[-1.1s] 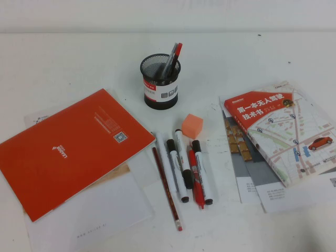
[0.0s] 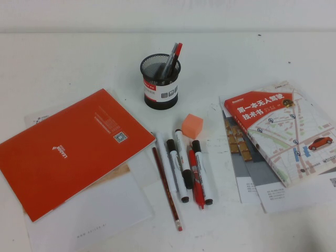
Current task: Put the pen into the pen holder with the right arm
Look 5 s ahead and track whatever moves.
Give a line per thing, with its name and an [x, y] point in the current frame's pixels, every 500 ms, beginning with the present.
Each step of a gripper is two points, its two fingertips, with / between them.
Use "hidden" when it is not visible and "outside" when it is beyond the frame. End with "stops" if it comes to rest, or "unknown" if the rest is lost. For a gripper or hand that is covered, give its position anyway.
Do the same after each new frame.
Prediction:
white marker with black cap: [202, 172] [202, 172] [202, 172] [202, 172] [202, 172] [202, 172] [202, 172] [203, 172] [203, 172] [204, 168] [204, 150]
black robot gripper: outside outside outside outside outside outside [264, 171]/[270, 169] [240, 171]/[251, 170] [217, 171]/[232, 170] [199, 167]/[217, 167] [199, 151]/[213, 150]

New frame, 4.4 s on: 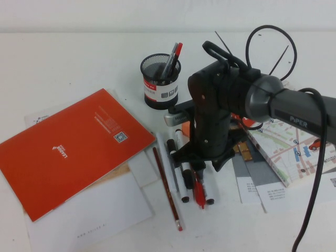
white marker with black cap: [204, 172] [204, 154] [204, 135] [190, 61] [161, 34] [156, 46] [157, 63] [157, 70] stops
black robot gripper: [199, 171]/[217, 171] [199, 154]/[214, 153] [198, 138]/[210, 136] [183, 68]/[195, 63] [156, 36]/[167, 33] [171, 36]/[181, 33] [197, 41]/[205, 36] outside outside outside outside

